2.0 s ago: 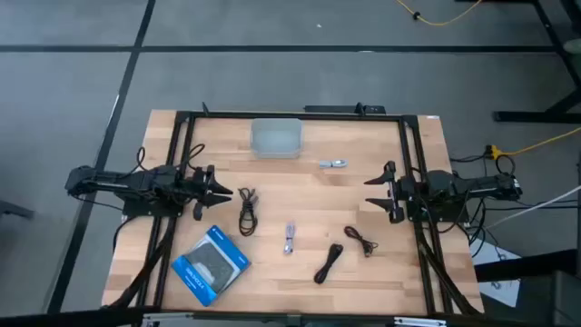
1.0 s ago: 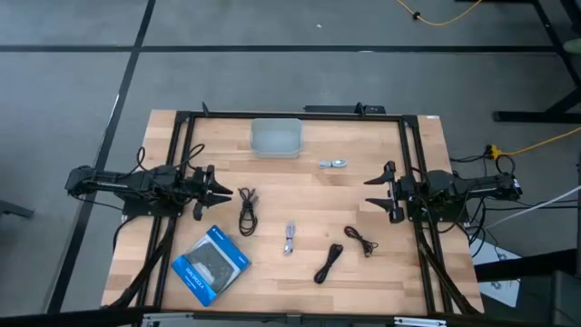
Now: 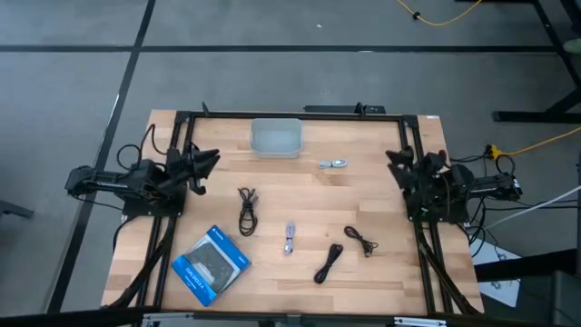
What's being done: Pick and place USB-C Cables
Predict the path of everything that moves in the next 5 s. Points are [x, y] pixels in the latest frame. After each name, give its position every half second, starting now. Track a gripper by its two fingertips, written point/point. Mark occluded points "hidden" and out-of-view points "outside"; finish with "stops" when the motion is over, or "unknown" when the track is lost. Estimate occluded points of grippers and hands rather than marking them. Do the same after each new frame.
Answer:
white coiled cable: [333, 163] [333, 163] [333, 163] [333, 163] [333, 163] [333, 163] [333, 163] [333, 163] [329, 153] [285, 119] [283, 127]
robot's left gripper: [218, 151]/[220, 155] [217, 150]/[218, 155] [222, 155]/[223, 160] [240, 158]/[241, 163] [251, 160]/[253, 166] stops
robot's right gripper: [389, 163]/[386, 151] [390, 149]/[391, 141] [386, 154]/[387, 144] [375, 155]/[376, 142] [325, 165]/[328, 150] [335, 158]/[340, 145] [333, 166]/[335, 154] [331, 170]/[334, 161] [323, 158]/[324, 156] [281, 122]/[282, 119] [277, 132]/[280, 125]

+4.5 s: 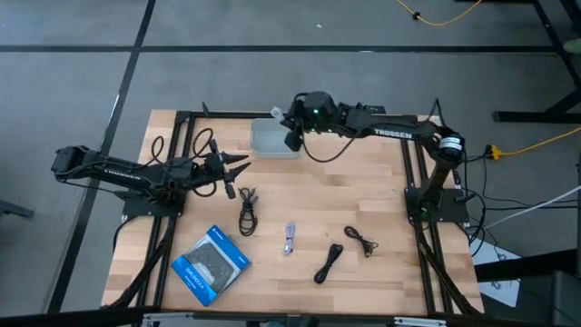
white coiled cable: [285, 119] [283, 127] [281, 135] [279, 141] stops
small black coiled cable: [360, 241] [360, 241] [360, 241] [360, 241] [360, 241] hidden hidden [333, 193] [289, 137] [282, 133] [276, 136]
robot's right gripper: [281, 122]/[282, 119] [277, 132]/[280, 125] [325, 160]/[331, 151] [362, 205]/[369, 194] [348, 243]/[356, 233] [354, 242]/[362, 234] [357, 242]/[363, 237] [332, 186]/[334, 183] [288, 136]/[289, 133] [279, 132]/[282, 126] [294, 165]/[301, 155]

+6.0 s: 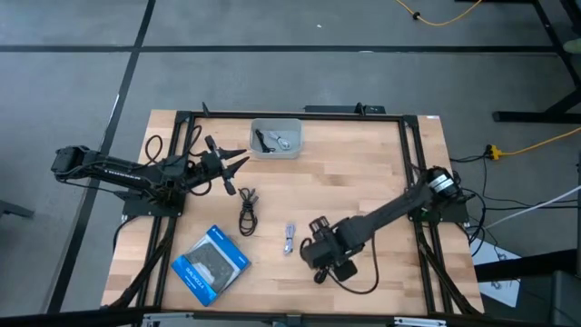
black bundled cable: [329, 263] hidden hidden hidden [301, 153] [291, 144] [281, 136] [274, 132] [275, 142] hidden hidden
gray plastic container: [276, 138] [276, 138] [276, 138] [276, 138] [276, 138] [276, 138] [276, 138] [276, 138] [279, 140] [288, 146] [289, 148]
robot's left gripper: [247, 150]/[249, 156] [247, 151]/[249, 156] [247, 151]/[249, 156] [247, 151]/[249, 156] [247, 151]/[249, 156] [247, 150]/[249, 156] [253, 172]/[253, 178] [245, 168]/[246, 173] stops
robot's right gripper: [329, 260]/[321, 245] [336, 267]/[328, 252] [328, 253]/[325, 242] [333, 231]/[333, 228] [310, 149]/[312, 146] [274, 125]/[276, 122] [275, 128]/[276, 125] [275, 137]/[276, 134] [279, 143]/[283, 135] [296, 168]/[300, 159] [300, 188]/[304, 177]

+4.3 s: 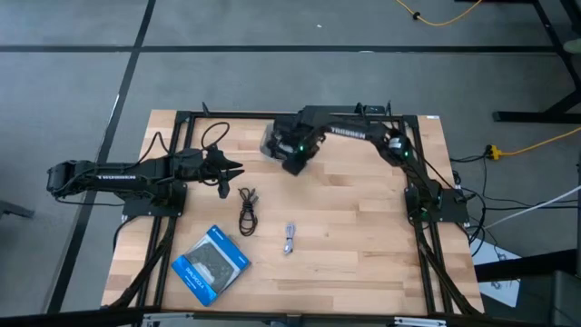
white coiled cable: hidden hidden hidden [291, 145] hidden hidden hidden hidden [277, 133] stops
small black coiled cable: [273, 147] hidden hidden [276, 146] [267, 139] [264, 137] stops
black bundled cable: hidden hidden hidden [288, 153] [277, 145] [274, 143] [272, 143] stops
gray plastic container: [287, 145] [290, 148] [289, 148] [289, 147] [277, 139] [274, 137] [273, 136] stops
robot's right gripper: [300, 168]/[306, 161] [294, 183]/[297, 172] [313, 179]/[315, 171] [315, 160]/[315, 160] [304, 143]/[304, 143] [301, 132]/[301, 131] [289, 171]/[289, 171] [287, 161]/[287, 161] [291, 149]/[291, 149] [302, 182]/[302, 182] [292, 224]/[292, 224]

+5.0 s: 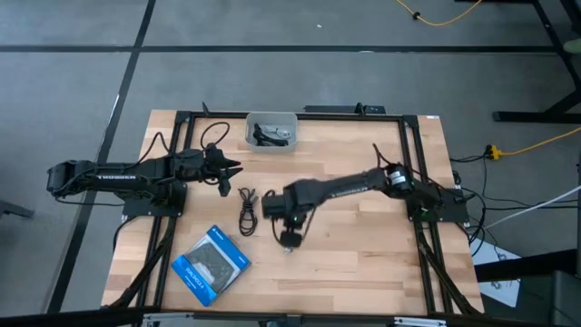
pale lavender bundled cable: [290, 238] hidden hidden hidden hidden hidden hidden hidden hidden hidden [279, 127]
robot's right gripper: [292, 224]/[292, 224] [286, 242]/[286, 242] [290, 249]/[289, 243] [290, 248]/[284, 240] [294, 241]/[288, 234] [288, 232]/[285, 228] [290, 193]/[289, 192] [280, 143]/[280, 142] [279, 131]/[280, 127] [271, 144]/[273, 139] [296, 194]/[297, 188]

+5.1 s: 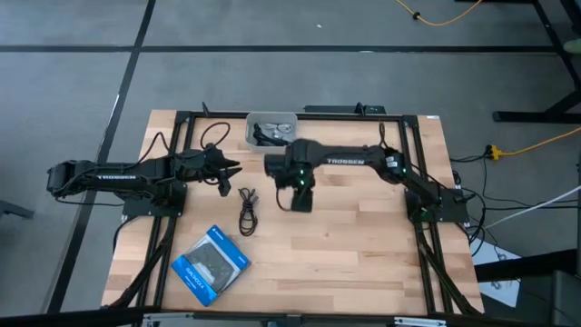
large black coiled cable: [248, 212] [248, 212] [248, 212] [248, 212] [263, 209] [289, 204] stops
robot's left gripper: [240, 164]/[242, 169] [239, 177]/[241, 181] [222, 191]/[222, 192] [228, 202]/[228, 202] [264, 205]/[264, 205] [244, 191]/[244, 191] [216, 177]/[216, 177] [226, 180]/[226, 180] [230, 187]/[230, 187] [229, 195]/[229, 195] [230, 197]/[230, 197]
robot's right gripper: [304, 199]/[304, 193] [308, 219]/[306, 213] [319, 214]/[318, 209] [350, 201]/[350, 196] [361, 197]/[363, 192] [353, 196]/[355, 192] [313, 183]/[315, 179] [296, 183]/[298, 178] [287, 180]/[289, 175] [279, 184]/[279, 179] [278, 186]/[279, 180]

